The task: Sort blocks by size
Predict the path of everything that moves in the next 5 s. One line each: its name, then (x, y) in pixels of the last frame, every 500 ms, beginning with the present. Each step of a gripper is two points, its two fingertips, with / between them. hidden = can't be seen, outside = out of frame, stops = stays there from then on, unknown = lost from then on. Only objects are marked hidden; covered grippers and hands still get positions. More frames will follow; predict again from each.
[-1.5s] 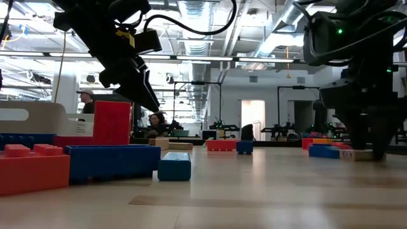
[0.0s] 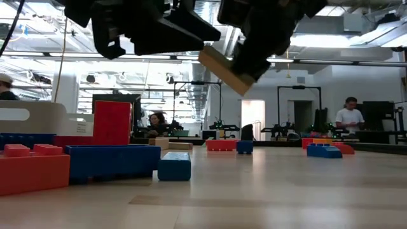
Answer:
long wooden block: (226, 71) (203, 70) (180, 70) (144, 73) (179, 65) (213, 50) (256, 49) (302, 53) hidden hidden hidden
robot's left gripper: (218, 36)/(202, 45) (215, 39)/(200, 49) (204, 53)/(200, 55) (138, 75)/(135, 76) (173, 58)/(172, 59) (212, 52)/(212, 51) (218, 37)/(219, 36) (210, 56)/(211, 54) (201, 64)/(201, 61) (172, 78)/(167, 72) (155, 79)/(142, 70)
robot's right gripper: (236, 71)/(231, 81) (225, 50)/(220, 63) (226, 43)/(218, 66) (278, 77)/(268, 87) (240, 74)/(240, 75) (230, 60)/(232, 60) (219, 53)/(220, 52) (294, 81)/(291, 81) outside outside outside

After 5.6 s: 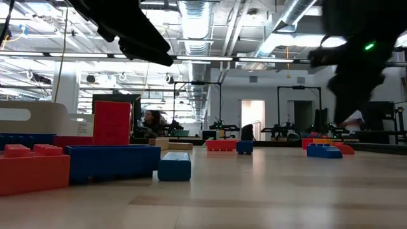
small orange block: (322, 144) (322, 144) (322, 144) (289, 120) (255, 97) (221, 73) (213, 52) (208, 42) (206, 36) (206, 31) (203, 31)
robot's left gripper: (172, 62)/(168, 50) (167, 67)/(162, 56) (155, 74)/(149, 64) (156, 74)/(149, 64) (162, 75)/(158, 71) (183, 68)/(186, 67) (195, 54)/(198, 46) (199, 41)/(202, 34) (202, 35)/(205, 30) (203, 37)/(204, 35) (199, 35)/(200, 33)
robot's right gripper: (337, 123)/(342, 113) (315, 136)/(322, 127) (314, 142)/(321, 137) (312, 147)/(314, 145) (283, 133)/(286, 133) (225, 77)/(226, 80) (214, 53)/(215, 57) (211, 46)/(213, 50) (209, 41)/(211, 45) (208, 35)/(209, 40) (211, 40)/(213, 49)

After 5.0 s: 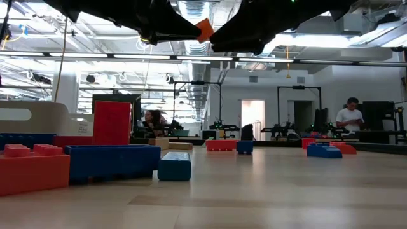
small orange block: (203, 31) (152, 134) hidden hidden hidden hidden hidden (93, 125) hidden hidden hidden
robot's left gripper: (199, 35)/(200, 33) (126, 68)/(127, 68) (107, 115)/(105, 115) (108, 126)/(106, 130) (89, 130)/(86, 133) (89, 131)/(86, 133) (87, 141)/(81, 146) (91, 134)/(88, 136) (62, 104)/(60, 105) (85, 85)/(78, 79) (51, 118)/(12, 117)
robot's right gripper: (211, 40)/(213, 49) (241, 85)/(244, 91) (234, 81)/(238, 88) (228, 72)/(232, 80) (229, 70)/(232, 78) (228, 70)/(232, 77) (228, 69)/(231, 77) (233, 76)/(235, 82) (236, 80)/(240, 84) stops

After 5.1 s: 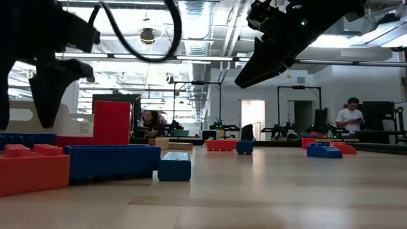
dark blue toy brick: (27, 144) (27, 144) (27, 144) (42, 124) (115, 74) (187, 37) (211, 15) (212, 9) (208, 19) (252, 23) hidden
robot's left gripper: (47, 129)/(4, 131) (40, 139)/(13, 141) (41, 146)/(19, 149) (46, 132)/(31, 134) (126, 68)/(119, 68) (200, 29)/(198, 28) outside outside (212, 11)/(212, 7) (203, 29)/(202, 22) (174, 73)/(168, 69)
robot's right gripper: (237, 82)/(241, 86) (237, 83)/(241, 86) (237, 83)/(241, 86) (253, 45)/(255, 54) (283, 46)/(280, 54) (285, 53)/(281, 60) (232, 49)/(235, 54) (197, 32)/(203, 38) (196, 22)/(200, 27) (208, 46)/(209, 48) outside

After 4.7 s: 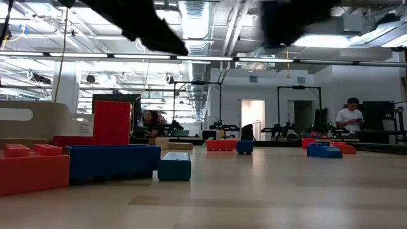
red rectangular block: (112, 130) (112, 130) (112, 130) (112, 130) (112, 130) (112, 130) (130, 116) (161, 91) (228, 30) (230, 26) (229, 31)
robot's left gripper: (188, 55)/(184, 48) (165, 83)/(158, 80) (163, 84)/(156, 80) (156, 83)/(145, 75) (131, 83)/(119, 69) (121, 119)/(109, 114) (118, 136)/(112, 136) (164, 88)/(163, 89) (226, 29)/(227, 27) (231, 25)/(233, 22) (227, 33)/(228, 30)
robot's right gripper: (264, 37)/(259, 45) outside outside (385, 45)/(381, 52) (304, 64)/(308, 69) (300, 65)/(303, 70) (300, 66)/(303, 70) (292, 65)/(293, 69) (254, 52)/(254, 60) (220, 45)/(223, 49) (215, 48)/(215, 49)

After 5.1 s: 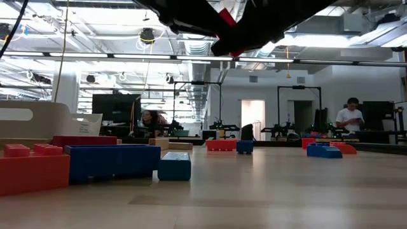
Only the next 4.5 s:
red rectangular block: (229, 33) (329, 36) hidden hidden hidden hidden hidden hidden hidden hidden
red curved toy brick: (343, 149) (343, 149) (343, 149) (343, 149) (343, 149) (343, 149) (343, 149) (341, 146) (334, 115) (285, 69)
robot's left gripper: (226, 35)/(228, 32) (195, 41)/(195, 36) (164, 75)/(162, 73) (163, 76)/(159, 73) (164, 75)/(161, 72) (162, 75)/(158, 72) (161, 76)/(157, 74) (155, 80)/(151, 79) (158, 78)/(154, 78) (190, 64)/(194, 60)
robot's right gripper: (217, 52)/(218, 54) (325, 55)/(316, 62) outside outside (401, 88)/(395, 87) (331, 127)/(332, 121) (342, 144)/(335, 138) (343, 155)/(337, 151) (350, 121)/(346, 119) (271, 57)/(271, 65)

